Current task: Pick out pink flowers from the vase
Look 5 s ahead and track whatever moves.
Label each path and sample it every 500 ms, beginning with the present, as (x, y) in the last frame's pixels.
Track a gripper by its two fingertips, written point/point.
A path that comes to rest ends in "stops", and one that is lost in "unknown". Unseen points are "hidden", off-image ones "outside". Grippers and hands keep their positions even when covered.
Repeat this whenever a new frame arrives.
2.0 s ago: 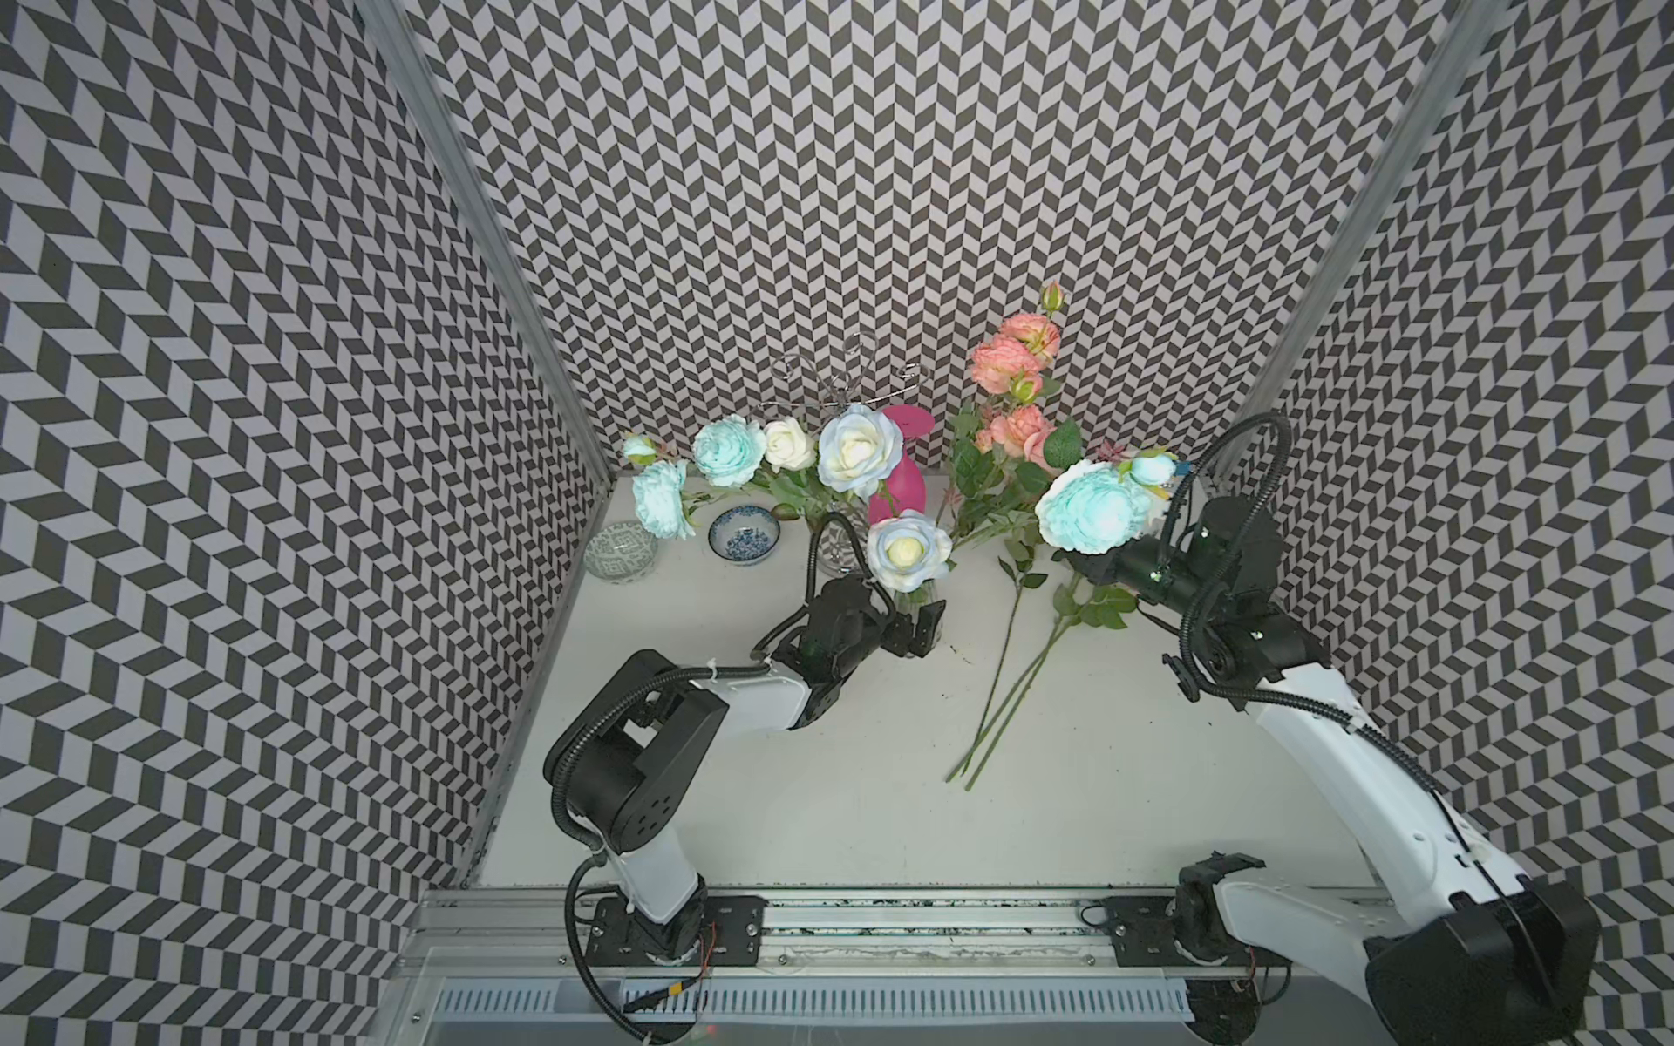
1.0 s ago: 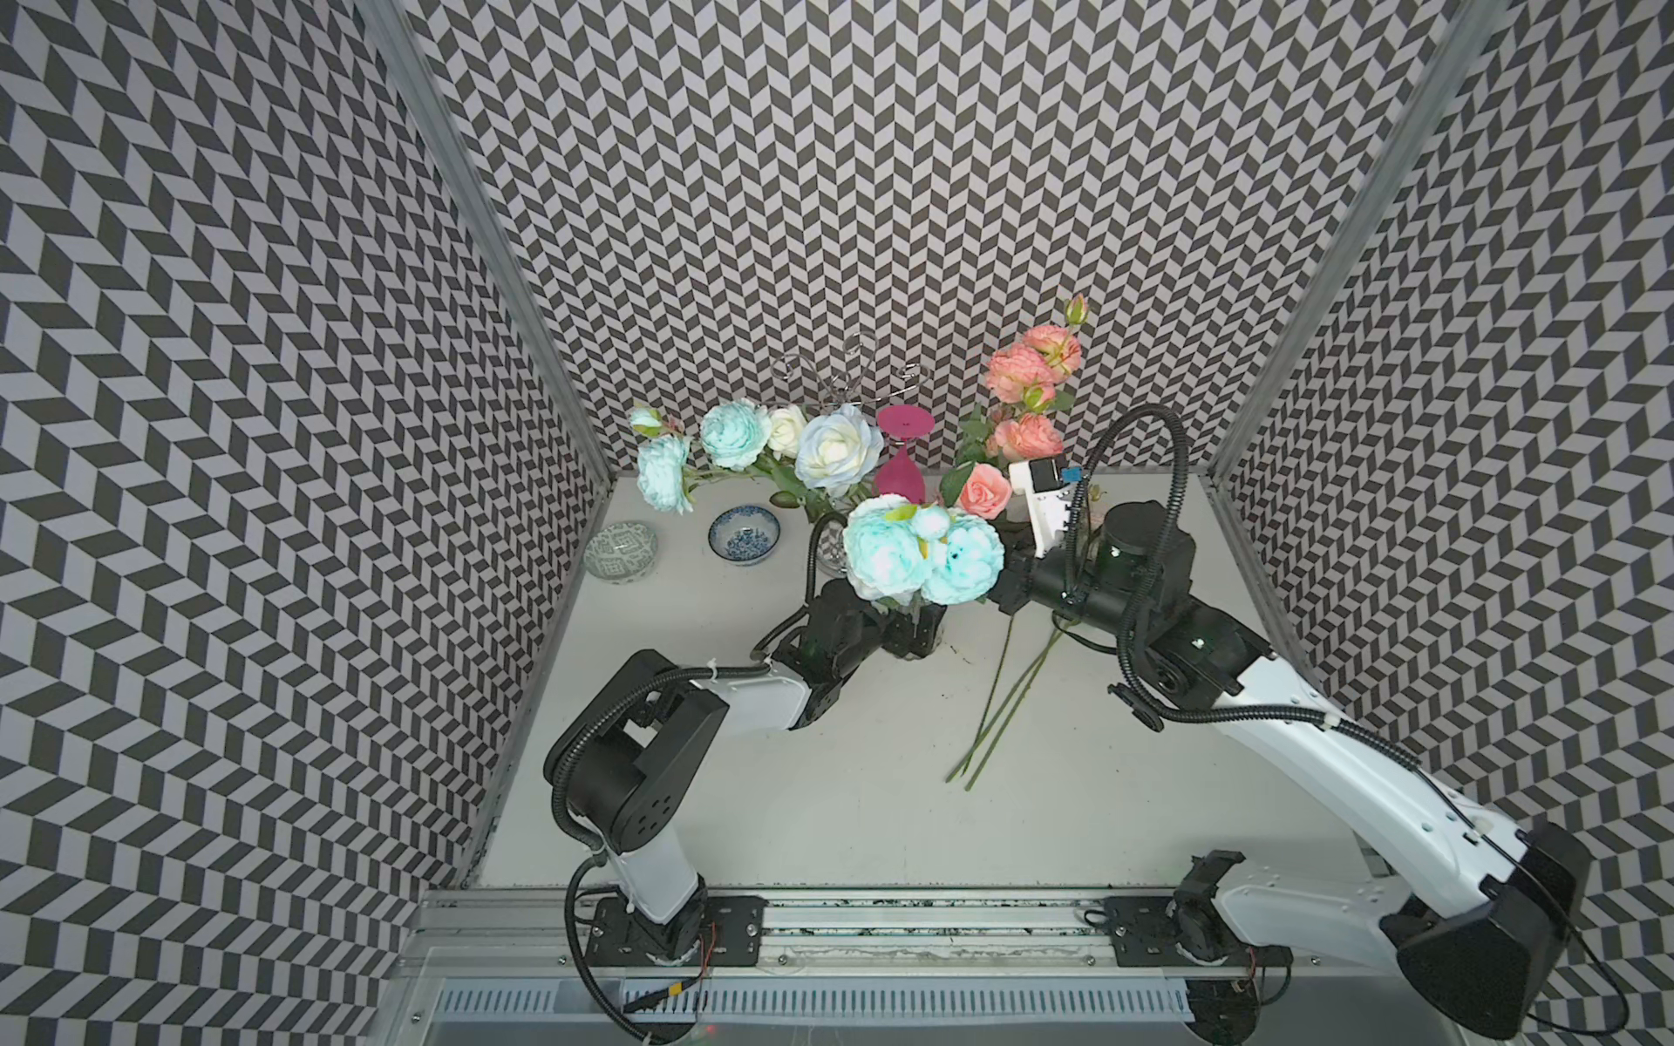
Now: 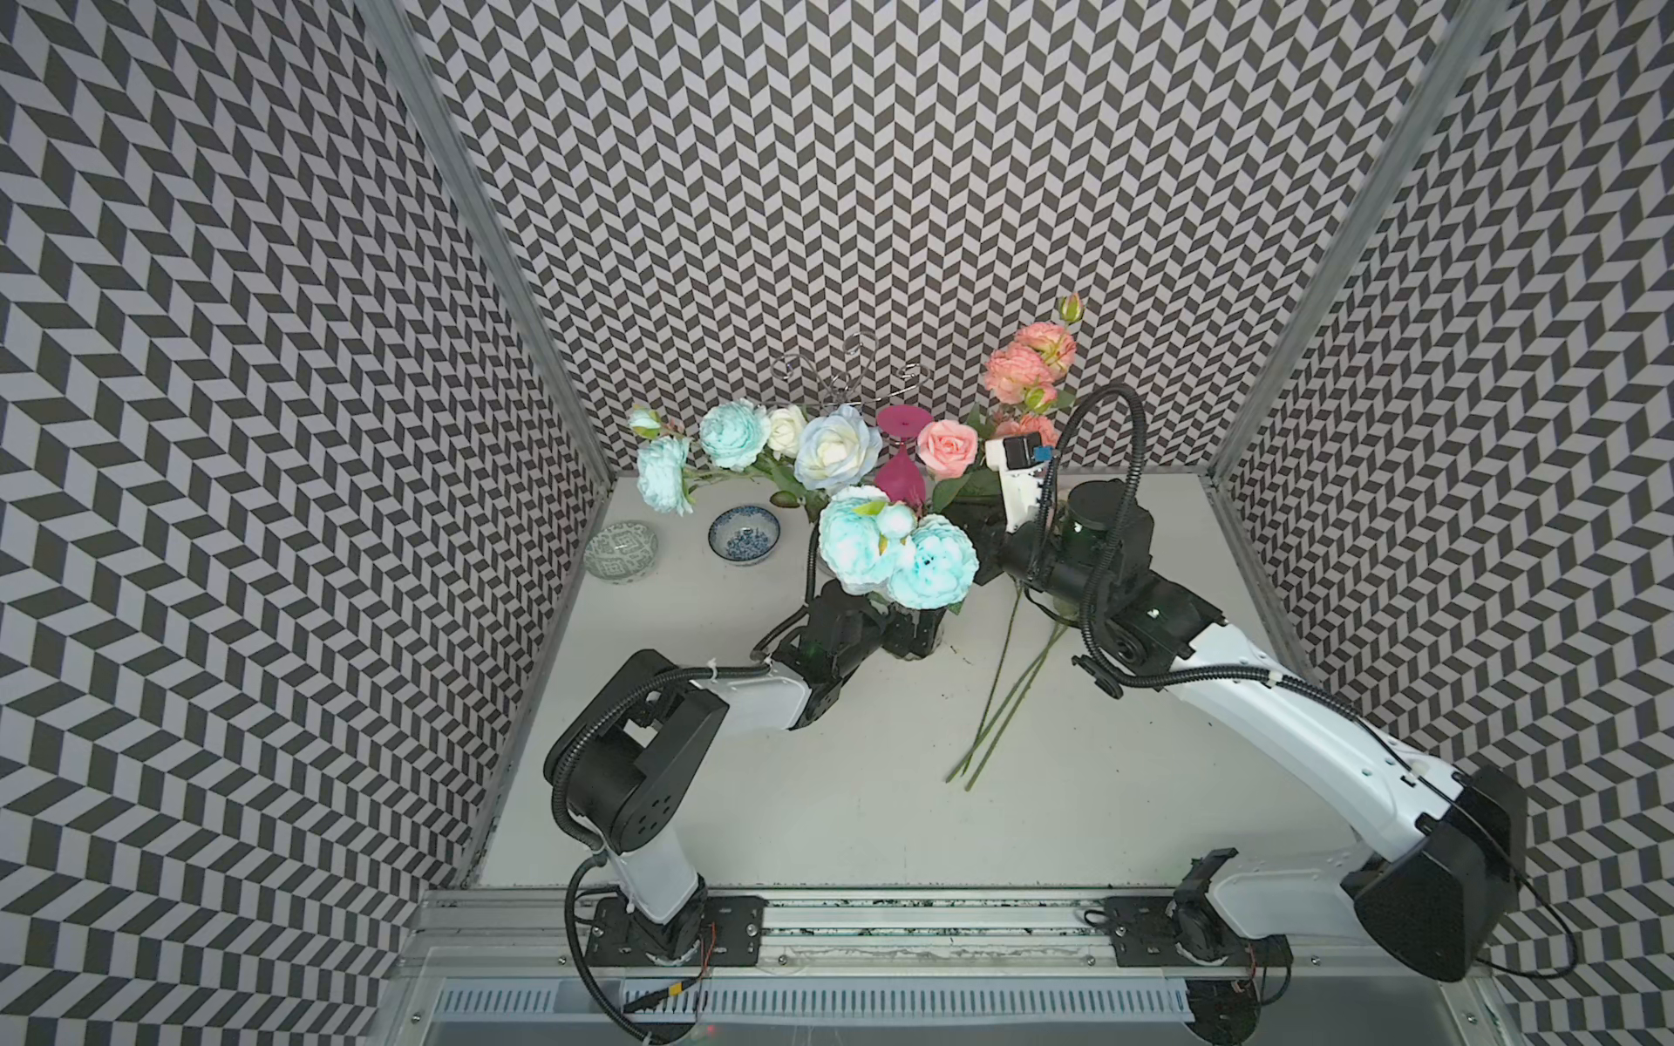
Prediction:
single pink rose: (947, 473) (952, 455) (1137, 401) (1359, 339) (1284, 395) (1151, 501) (1094, 545) (1078, 560) stops
robot's right gripper: (929, 509)/(943, 502) (928, 483)/(931, 482) (986, 442)/(986, 442) (1233, 359)/(1233, 358) (1256, 412)/(1257, 412) (1130, 531)/(1130, 531) (1081, 549)/(1083, 551) (1052, 536)/(1069, 540) (1020, 534)/(1040, 530) (988, 502)/(1011, 493) (982, 481)/(994, 478)

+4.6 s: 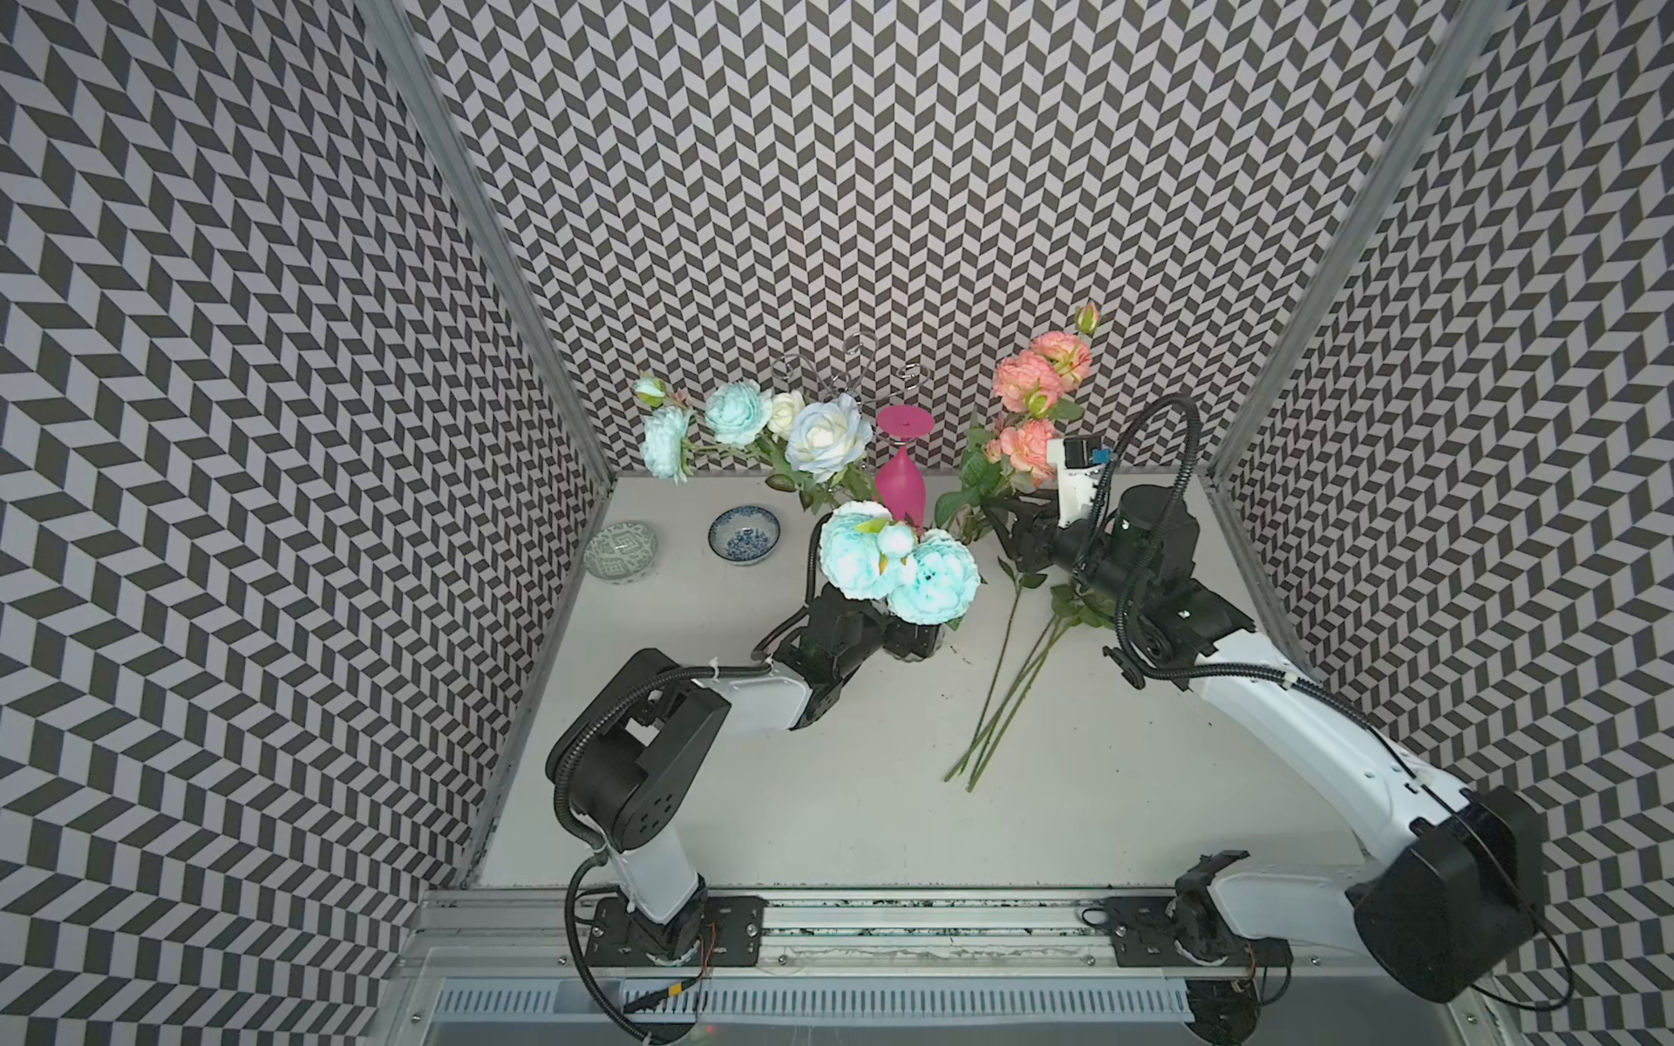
coral pink rose spray: (1012, 445) (1027, 439) (1041, 434) (1171, 399) (1317, 356) (1140, 526) (1100, 575) (1107, 632) (1121, 660) stops
robot's right gripper: (983, 500)/(1006, 492) (984, 480)/(991, 479) (1024, 463)/(1025, 463) (1150, 380)/(1151, 380) (1298, 374)/(1299, 374) (1136, 550)/(1136, 550) (1083, 570)/(1086, 572) (1089, 527)/(1108, 535) (1003, 543)/(1023, 538) (971, 521)/(988, 515) (964, 500)/(966, 499)

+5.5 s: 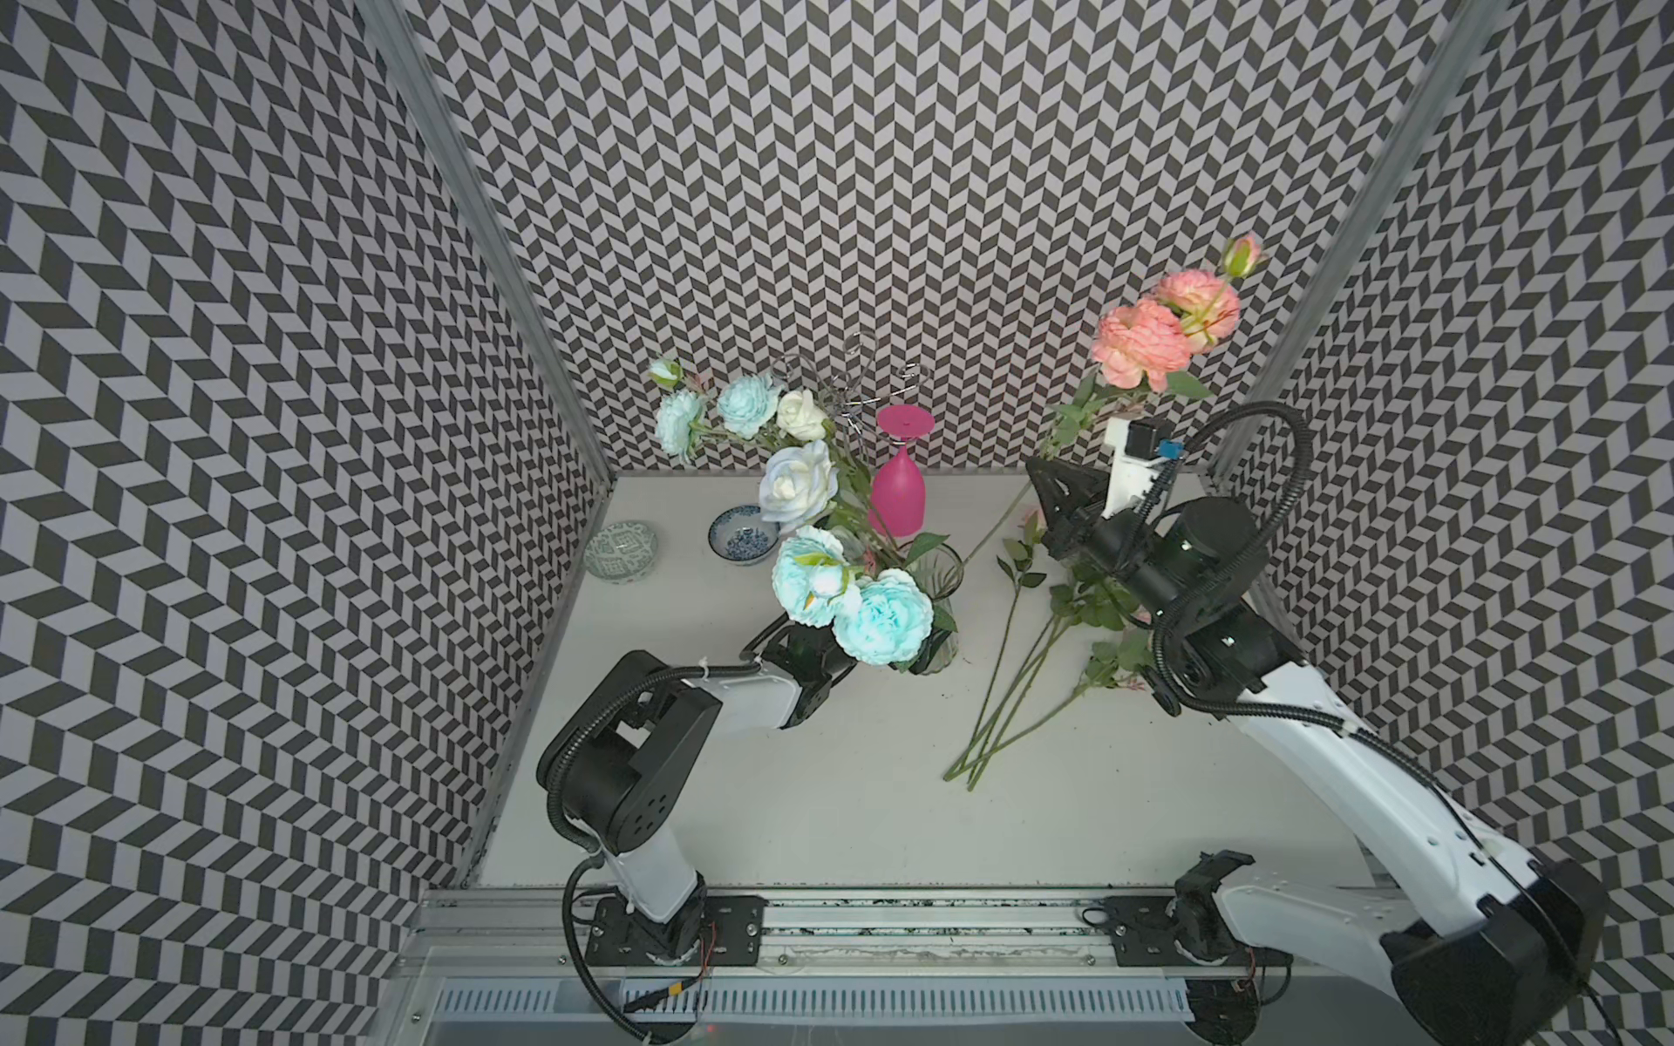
turquoise peony stem: (858, 599) (850, 607) (850, 607) (860, 601) (870, 595) (881, 590) (890, 588) (899, 585) (910, 584) (938, 585) (965, 579)
coral pink peony spray: (1151, 350) (1355, 288) (1313, 353) (1189, 457) (1132, 521) (1110, 563) (1102, 593) (1096, 615) stops
pale blue-white rose: (803, 494) (808, 497) (806, 497) (808, 495) (812, 492) (817, 488) (824, 486) (830, 484) (834, 486) (833, 503) (831, 527)
light blue flower spray: (727, 421) (722, 429) (722, 429) (722, 429) (723, 429) (726, 428) (731, 424) (735, 422) (733, 427) (725, 445) (726, 457)
robot's right gripper: (1032, 459)/(1034, 459) (1158, 404)/(1160, 403) (1177, 447)/(1179, 448) (1090, 541)/(1091, 542) (1079, 579)/(1081, 580) (1070, 613)/(1076, 618) (1072, 597)/(1094, 616) (1075, 588)/(1097, 606) stops

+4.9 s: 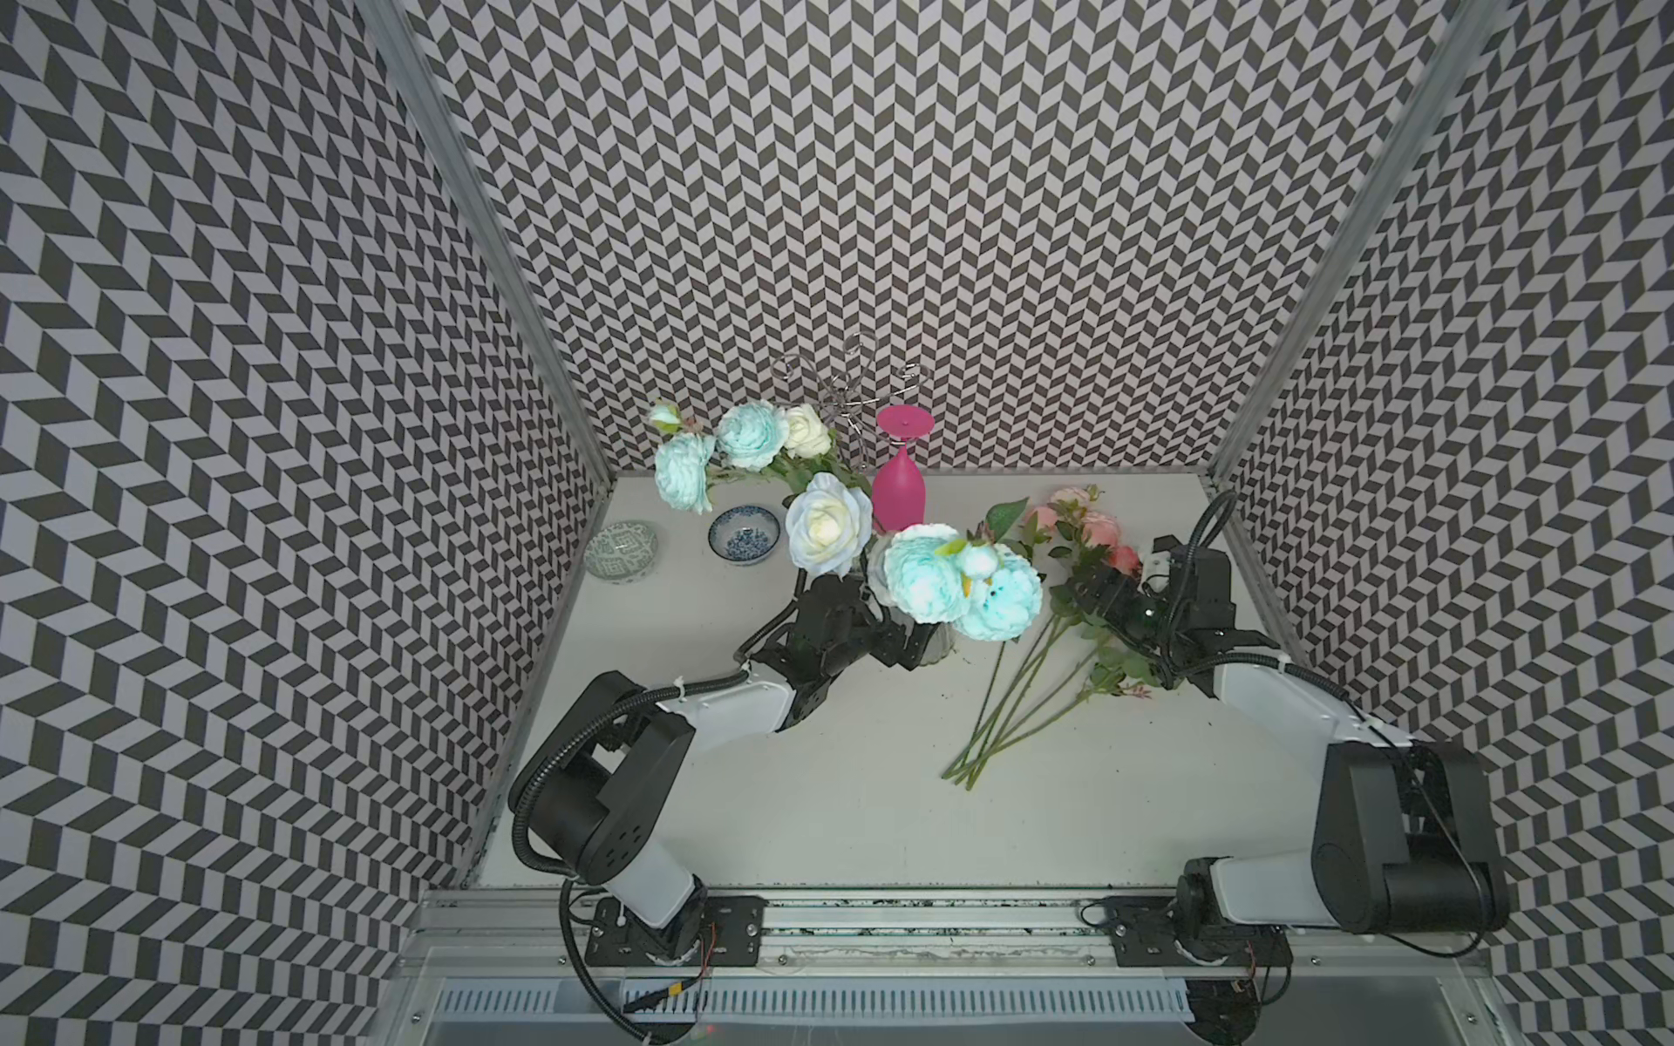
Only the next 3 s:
robot's left gripper: (888, 584)/(940, 619) (883, 580)/(936, 616) (860, 604)/(915, 638) (719, 588)/(783, 580) (634, 624)/(699, 599) (635, 616)/(699, 591) (652, 620)/(718, 606)
robot's right gripper: (1070, 583)/(1101, 607) (1070, 582)/(1102, 606) (1072, 580)/(1105, 605) (1120, 534)/(1169, 564) (1126, 607)/(1193, 626) (1132, 597)/(1199, 612) (1123, 592)/(1190, 603)

